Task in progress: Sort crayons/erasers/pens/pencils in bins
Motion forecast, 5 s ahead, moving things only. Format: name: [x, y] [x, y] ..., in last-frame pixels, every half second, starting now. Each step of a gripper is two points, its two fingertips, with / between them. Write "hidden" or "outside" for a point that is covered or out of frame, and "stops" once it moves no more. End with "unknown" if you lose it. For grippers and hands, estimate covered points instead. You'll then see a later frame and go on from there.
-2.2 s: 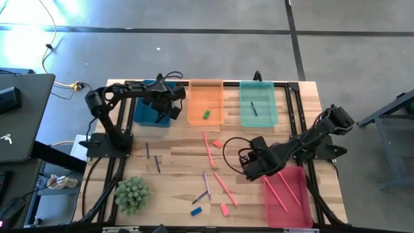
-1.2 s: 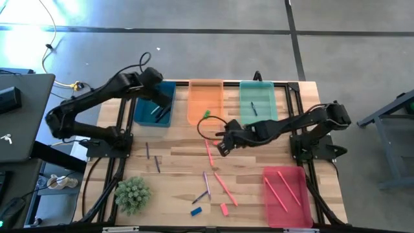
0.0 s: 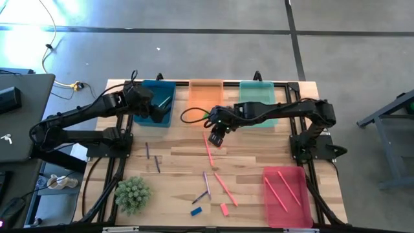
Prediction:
robot's left gripper: [159, 109]/[162, 111] [159, 109]/[162, 111] [159, 109]/[162, 111] [159, 109]/[162, 111] [159, 109]/[162, 111] [158, 104]/[161, 106] stops
robot's right gripper: [211, 133]/[214, 128] [215, 144]/[220, 137] [216, 146]/[221, 141] [216, 146]/[221, 141] [216, 147]/[222, 141] [220, 146]/[221, 145] [221, 146]/[222, 145] [215, 142]/[216, 141] [201, 117]/[202, 116] [207, 105]/[208, 104] [209, 110]/[210, 109]

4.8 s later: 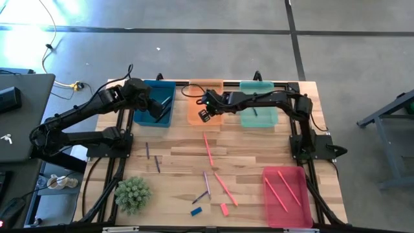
robot's left gripper: [158, 103]/[161, 105] [158, 102]/[161, 104] [157, 107]/[161, 108] [154, 121]/[160, 122] [151, 137]/[157, 137] [153, 148]/[160, 147] [154, 160]/[161, 159] [153, 164]/[160, 163] [149, 166]/[157, 166] [151, 166]/[154, 166] [153, 166]/[153, 166]
robot's right gripper: [208, 109]/[210, 108] [210, 113]/[211, 112] [208, 114]/[213, 110] [210, 104]/[214, 100] [213, 103]/[217, 99] [213, 103]/[217, 99] [213, 103]/[217, 99] [214, 103]/[217, 99] [214, 103]/[217, 99] [216, 101]/[219, 97] [221, 92]/[224, 88]

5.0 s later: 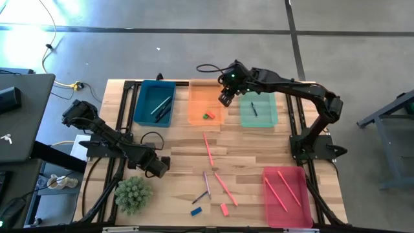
dark gray crayon: hidden hidden [184, 140] [193, 132] [198, 123] [200, 116] [200, 113] [204, 112] hidden hidden hidden
robot's left gripper: [153, 166]/[153, 166] [163, 161]/[164, 161] [181, 144]/[181, 144] [195, 133]/[195, 133] [199, 125]/[199, 125] [201, 117]/[201, 117] [201, 114]/[201, 115] [200, 113]/[201, 118] [197, 116]/[198, 122] [196, 114]/[198, 120] [196, 112]/[198, 118]
robot's right gripper: [221, 92]/[224, 88] [218, 108]/[219, 104] [212, 117]/[212, 112] [207, 122]/[206, 117] [201, 119]/[200, 113] [199, 115]/[199, 109] [198, 110]/[199, 109] [201, 109]/[201, 109] [220, 104]/[220, 104] [242, 102]/[242, 102] [254, 102]/[255, 102]

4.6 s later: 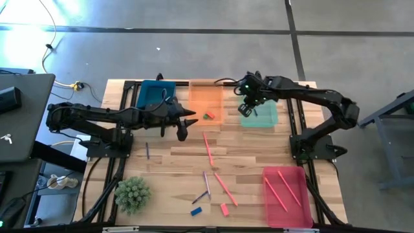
dark gray crayon: hidden hidden [257, 107] [257, 108] hidden [265, 106] stops
blue crayon: [254, 109] [253, 112] [252, 115] [243, 117] hidden [243, 117] stops
robot's left gripper: [196, 114]/[198, 120] [196, 112]/[198, 118] [194, 115]/[196, 120] [189, 121]/[191, 127] [182, 116]/[184, 122] [180, 112]/[183, 117] [182, 120]/[184, 124] [181, 133]/[183, 138] [178, 137]/[180, 142] stops
robot's right gripper: [245, 102]/[246, 102] [255, 103]/[256, 103] [256, 109]/[258, 108] [250, 104]/[255, 103] [237, 121]/[242, 120] [230, 151]/[234, 150] [225, 166]/[229, 165] [222, 176]/[226, 173] [230, 193]/[233, 189] [233, 201]/[240, 195] [231, 206]/[237, 201]

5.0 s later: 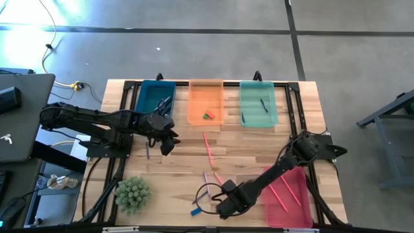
pink pencil: [226, 189] [227, 191] [229, 192] [234, 191] [255, 184] [275, 187] [278, 192] [276, 196] [277, 201] stops
robot's left gripper: [178, 137]/[180, 142] [178, 137]/[180, 142] [178, 137]/[180, 142] [178, 137]/[180, 142] [178, 137]/[180, 142] [178, 137]/[180, 142] [178, 137]/[180, 142] [178, 137]/[180, 142] [178, 137]/[180, 142] [173, 133]/[176, 139] [168, 135]/[171, 140]
robot's right gripper: [231, 206]/[237, 201] [235, 205]/[238, 203] [237, 205]/[238, 204] [239, 204]/[239, 204] [263, 195]/[263, 194] [283, 202]/[283, 202] [291, 210]/[292, 210] [290, 219]/[291, 219] [285, 219]/[290, 217] [270, 206]/[276, 203] [257, 174]/[262, 171]

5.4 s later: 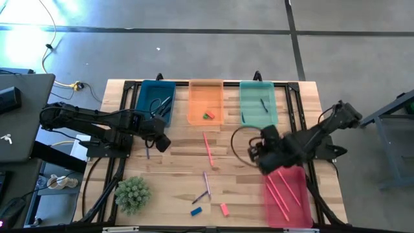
robot's left gripper: [163, 136]/[167, 140] [158, 140]/[163, 142] [153, 146]/[159, 147] [146, 144]/[152, 146] [144, 147]/[150, 149] [144, 150]/[150, 152] [144, 152]/[150, 153] [146, 155]/[151, 156] [151, 154]/[152, 155] [152, 154]/[153, 154] [161, 156]/[161, 157]
robot's right gripper: [258, 145]/[264, 143] [265, 121]/[271, 118] [274, 107]/[280, 103] [273, 105]/[279, 101] [272, 104]/[278, 101] [272, 105]/[278, 101] [272, 105]/[277, 101] [272, 105]/[277, 101] stops

